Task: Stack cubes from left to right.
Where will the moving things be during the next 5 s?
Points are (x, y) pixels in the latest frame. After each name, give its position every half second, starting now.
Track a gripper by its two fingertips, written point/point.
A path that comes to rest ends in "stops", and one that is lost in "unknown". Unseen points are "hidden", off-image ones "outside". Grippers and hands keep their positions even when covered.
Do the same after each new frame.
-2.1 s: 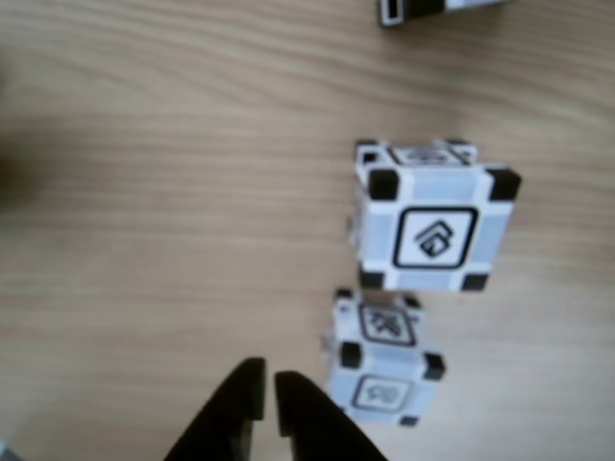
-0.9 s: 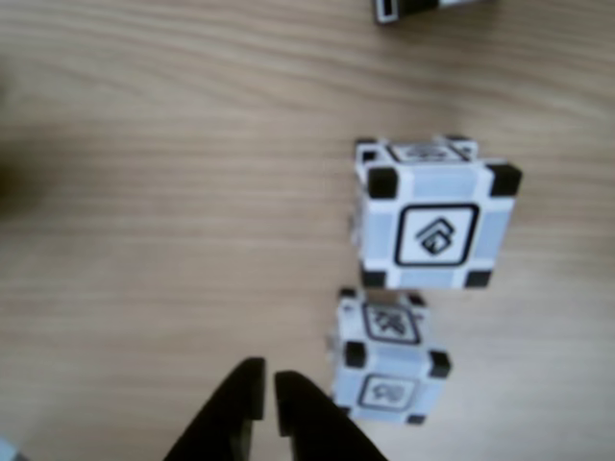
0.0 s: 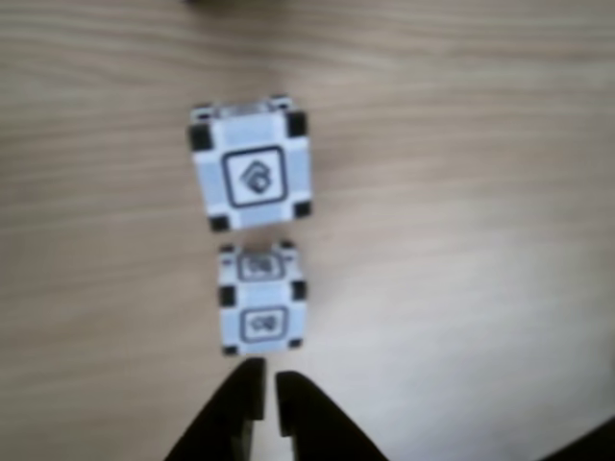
white cube with paperclip symbol: (223, 0) (209, 31) (238, 96) (271, 144) (308, 180) (328, 201) (326, 201) (365, 216) (423, 266) (477, 332) (467, 360)
white cube with overlapping diamonds symbol: (252, 164) (229, 257) (236, 294) (247, 324) (261, 350) (273, 366) (276, 367) (301, 386) (330, 420) (351, 454) hidden
black robot gripper: (255, 360)/(286, 373) (255, 360)/(286, 373) (255, 360)/(286, 373) (255, 360)/(299, 370) (255, 360)/(320, 366) (255, 360)/(337, 364) (255, 360)/(483, 381) (255, 360)/(600, 413) (255, 360)/(613, 431) (255, 360)/(613, 438) (255, 360)/(613, 440)

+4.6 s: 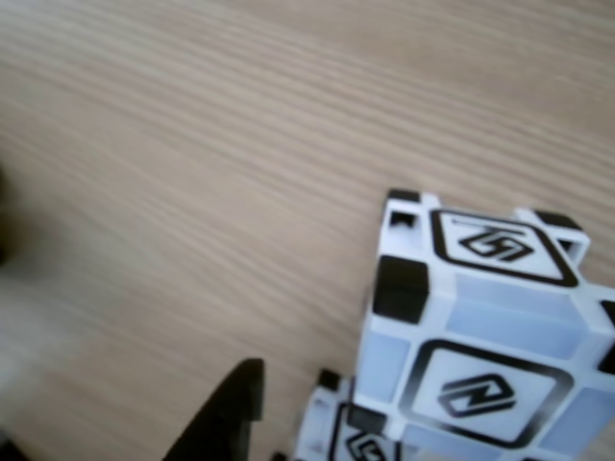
white cube with paperclip symbol: (488, 345) (461, 364) (434, 382) (431, 421) (430, 446) (397, 422) stops
white cube with overlapping diamonds symbol: (356, 459) hidden hidden hidden hidden hidden hidden (322, 389) (361, 250) (399, 111) (416, 0)
black robot gripper: (255, 360)/(613, 440) (255, 360)/(613, 440) (255, 360)/(613, 440) (254, 361)/(611, 425) (251, 361)/(583, 395) (248, 361)/(551, 383) stops

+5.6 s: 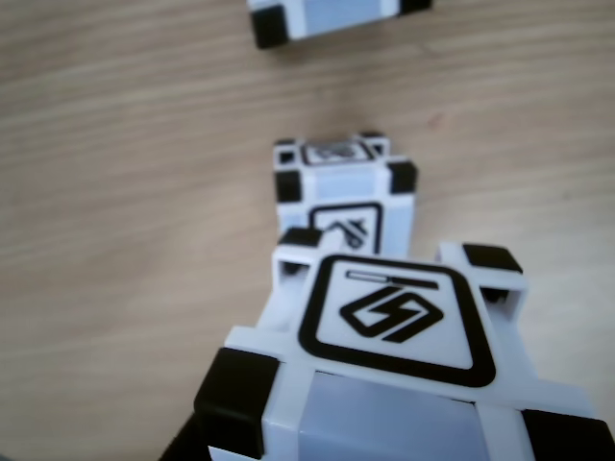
white cube with paperclip symbol: (399, 422) (399, 422) (399, 422) (399, 422) (400, 422) (400, 422) (400, 422) (429, 409) (451, 400) (442, 409) (410, 427)
white cube with overlapping diamonds symbol: (332, 0) (348, 0) (336, 0) (315, 0) (295, 0) (291, 0) (291, 0) (353, 0) (401, 0) (393, 7) (364, 39)
black robot gripper: (248, 361)/(551, 383) (248, 361)/(551, 383) (248, 361)/(551, 383) (248, 361)/(551, 383) (249, 361)/(552, 383) (249, 361)/(552, 383) (249, 361)/(552, 383) (252, 361)/(587, 404) (254, 360)/(613, 421) (254, 360)/(613, 422) (254, 360)/(613, 430)

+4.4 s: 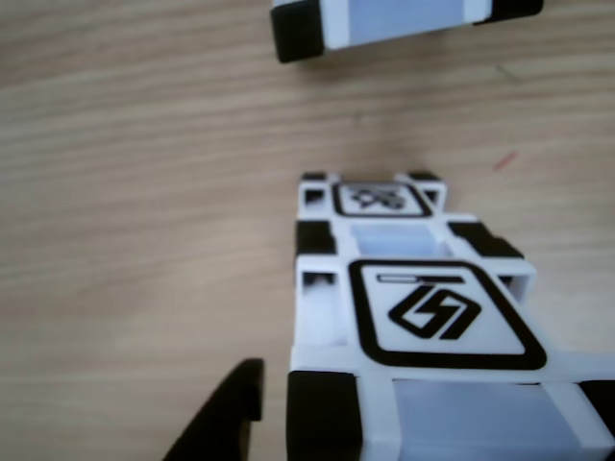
white cube with paperclip symbol: (449, 405) (417, 424) (384, 442) (361, 456) (397, 459) (455, 459) (442, 459) hidden hidden hidden hidden
white cube with overlapping diamonds symbol: (399, 0) (370, 33) (341, 65) (335, 146) (406, 274) (487, 329) (480, 339) (463, 375) (442, 395) (399, 378) (397, 378)
black robot gripper: (254, 360)/(613, 421) (254, 360)/(613, 428) (254, 360)/(613, 435) (255, 360)/(613, 440) (255, 360)/(613, 440) (255, 360)/(613, 440) (255, 360)/(613, 440) (255, 360)/(613, 438) (253, 361)/(587, 414) (248, 361)/(543, 381) (247, 361)/(541, 380)

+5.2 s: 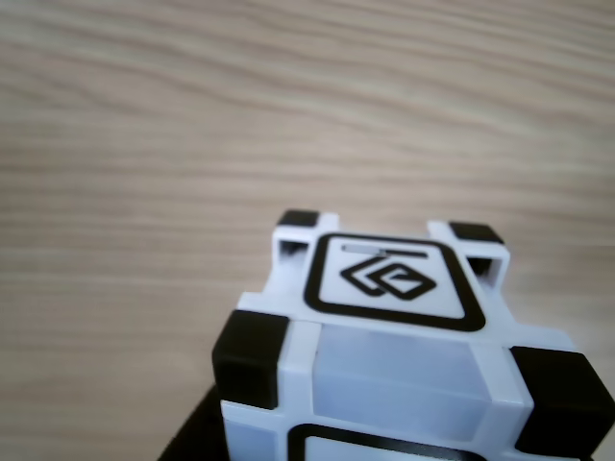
white cube with paperclip symbol: hidden hidden hidden (300, 293) (334, 209) (377, 180) (398, 185) (383, 174) (339, 152) (282, 129) (334, 158)

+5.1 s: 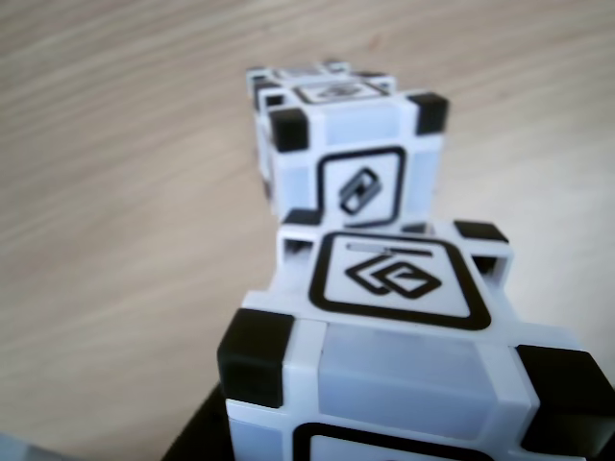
white cube with paperclip symbol: (350, 166) (354, 176) (344, 215) (338, 235) (338, 238) (345, 241) (360, 254) (379, 271) (397, 288) (417, 297) (430, 295)
white cube with overlapping diamonds symbol: (402, 378) (402, 378) (402, 378) (402, 378) (402, 378) (402, 378) (417, 389) (454, 415) (492, 441) (526, 449) (543, 439)
black robot gripper: (250, 361)/(545, 381) (250, 361)/(545, 381) (250, 361)/(545, 381) (250, 361)/(545, 381) (250, 361)/(545, 381) (250, 361)/(545, 381) (250, 361)/(554, 391) (252, 360)/(578, 414) (254, 360)/(601, 437) (255, 360)/(613, 454) (255, 360)/(613, 459)

